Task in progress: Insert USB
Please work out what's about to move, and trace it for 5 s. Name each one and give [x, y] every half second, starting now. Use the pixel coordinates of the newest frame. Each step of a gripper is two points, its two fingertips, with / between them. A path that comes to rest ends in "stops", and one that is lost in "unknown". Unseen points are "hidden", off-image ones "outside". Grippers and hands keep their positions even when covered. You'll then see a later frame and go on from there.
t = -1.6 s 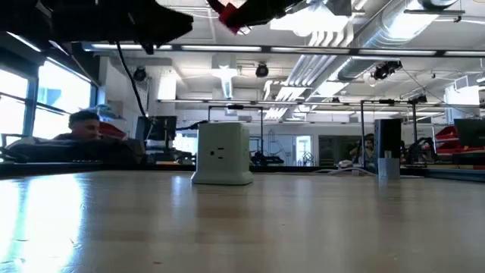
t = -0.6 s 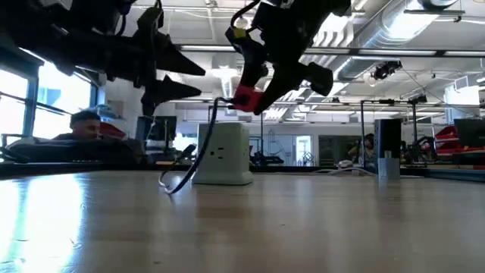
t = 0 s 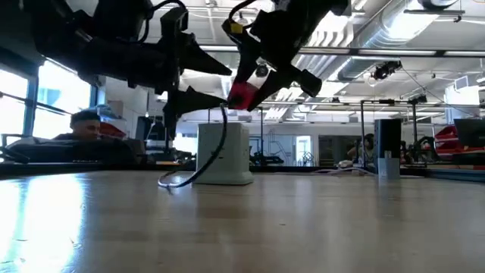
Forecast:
red USB wall charger: [242, 96] [236, 91] [231, 88] [230, 88] [229, 87] [220, 75] [210, 63] [205, 55] hidden hidden hidden
black USB cable: [199, 169] [186, 162] [174, 156] [167, 154] [156, 154] [150, 151] [145, 149] [144, 135] [151, 109] [156, 94] [189, 87]
left gripper: [232, 73]/[227, 102] [232, 74]/[227, 103] [232, 74]/[227, 104] [233, 76]/[227, 101] [232, 77]/[225, 95] [223, 66]/[215, 83] [213, 54]/[206, 71] [198, 32]/[191, 43] [177, 0]/[173, 0] outside outside
right gripper: [248, 110]/[234, 89] [241, 106]/[230, 84] [234, 102]/[226, 80] [233, 102]/[226, 81] [234, 99]/[228, 79] [240, 80]/[232, 62] [245, 61]/[237, 45] [232, 38]/[225, 24] [201, 13]/[195, 2] outside outside

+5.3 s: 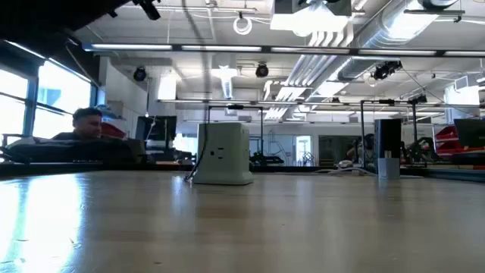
black USB cable: [208, 83] [221, 83] [229, 83] [233, 87] [238, 93] [243, 99] [246, 102] [246, 103] [249, 105] [253, 106] [258, 108]
left gripper: outside outside outside outside outside outside [199, 0]/[199, 3] [199, 0]/[199, 4] [198, 0]/[201, 9] [197, 0]/[203, 16] [199, 1]/[208, 18]

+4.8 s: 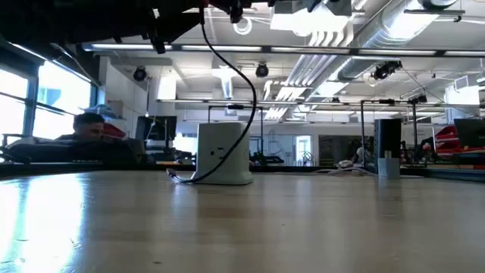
red USB wall charger: [199, 2] [201, 8] [203, 13] [206, 14] [210, 16] [214, 18] [260, 68] [296, 115] [294, 136] [280, 133] [267, 143]
black USB cable: [255, 106] [262, 112] [268, 116] [271, 119] [275, 123] [280, 128] [283, 159] [296, 182] [322, 184] [318, 184] [314, 184]
left gripper: [196, 0]/[205, 17] [203, 1]/[214, 19] [208, 3]/[219, 22] [208, 6]/[218, 25] [208, 10]/[214, 29] [208, 14]/[211, 33] [204, 64]/[202, 78] [200, 105]/[196, 114] [192, 120]/[189, 126] [189, 129]/[186, 133] [198, 143]/[195, 147]
right gripper: [199, 0]/[201, 4] [197, 5]/[201, 11] [196, 8]/[202, 16] [199, 10]/[205, 17] [204, 11]/[209, 20] [209, 11]/[213, 22] [255, 66]/[258, 67] [294, 115]/[291, 113] [293, 131]/[288, 140] [281, 123]/[277, 143] [263, 134]/[269, 149]

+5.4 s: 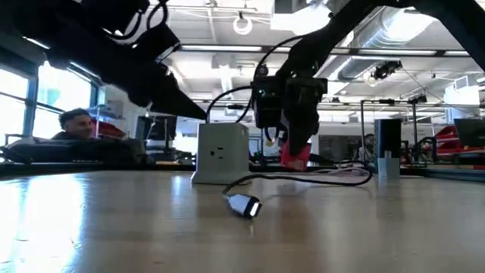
red USB wall charger: [296, 155] [306, 155] [315, 126] [323, 96] [326, 84] [324, 84] [322, 85] [320, 86] [319, 86] [318, 83] [316, 82]
black USB cable: [326, 182] [332, 179] [344, 167] [357, 155] [361, 150] [361, 150] [359, 150] [358, 150] [357, 150] stops
left gripper: [208, 115]/[205, 120] [220, 97]/[223, 107] [224, 107]/[225, 115] [228, 118]/[227, 123] [227, 122]/[225, 126] [226, 121]/[224, 124] [236, 114]/[233, 116] [235, 92]/[233, 98] [227, 92]/[233, 105] [230, 118]/[223, 117] [225, 134]/[219, 117]
right gripper: [293, 156]/[292, 152] [305, 156]/[301, 152] [314, 125]/[307, 124] [324, 93]/[314, 95] [327, 80]/[316, 84] [326, 81]/[315, 84] [323, 82]/[313, 85] [322, 82]/[311, 86] [320, 83]/[310, 86] [320, 79]/[308, 83] [317, 78]/[307, 82]

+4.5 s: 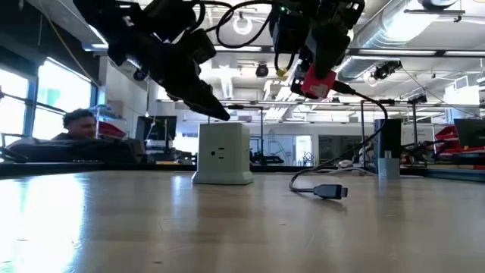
red USB wall charger: [318, 83] [316, 82] [313, 82] [309, 81] [307, 95] [302, 125] [292, 123] [287, 120] [286, 118] [290, 118] [293, 117]
black USB cable: [355, 149] [354, 149] [353, 148] [350, 147] [352, 156] [357, 173] stops
white cube power strip: [224, 154] [224, 154] [224, 154] [225, 154] [228, 151] [239, 139] [244, 126] [246, 124] [247, 120] [249, 113] [251, 106]
left gripper: [230, 118]/[223, 117] [225, 134]/[219, 117] [229, 150]/[221, 121] [235, 160]/[226, 129] [236, 161]/[232, 127] [249, 154]/[241, 119] [255, 143]/[245, 112] [256, 141]/[246, 110] [258, 139]/[248, 108] [260, 135]/[249, 105] [260, 128]/[250, 100]
right gripper: [320, 79]/[308, 83] [317, 78]/[307, 82] [315, 78]/[304, 82] [311, 77]/[300, 81] [307, 91]/[298, 95] [301, 121]/[294, 126] [289, 117]/[289, 128] [282, 114]/[288, 126] [280, 113]/[288, 126] [287, 112]/[289, 126] [294, 110]/[289, 124]

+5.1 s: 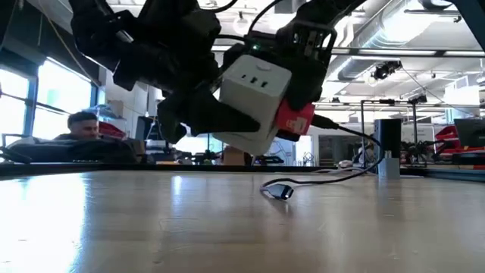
red USB wall charger: [294, 117] [296, 110] [294, 99] [277, 91] [249, 86] [221, 81] [221, 84] [221, 86] [221, 90] [223, 92] [225, 93]
black USB cable: [355, 174] [348, 168] [346, 166] [332, 162] [306, 155] [280, 149] [280, 150] [280, 151] [280, 154] [279, 156] [279, 159]
white cube power strip: [252, 105] [253, 97] [252, 87] [235, 81] [208, 77] [182, 74] [181, 77] [183, 79] [182, 83] [184, 83] [186, 85]
left gripper: [260, 127]/[250, 99] [265, 118]/[253, 90] [266, 107]/[253, 81] [249, 96]/[237, 76] [223, 86]/[212, 76] [196, 76]/[187, 75] [196, 79]/[186, 78] [197, 81]/[188, 80] [197, 85]/[188, 84] [200, 86]/[190, 85] [202, 88]/[192, 86]
right gripper: [296, 110]/[289, 124] [298, 106]/[289, 120] [311, 118]/[294, 118] [305, 117]/[288, 109] [281, 101]/[272, 94] [257, 84]/[255, 79] [250, 92]/[249, 88] [251, 86]/[248, 80] [239, 100]/[236, 95] [242, 101]/[238, 96] [243, 103]/[240, 97]

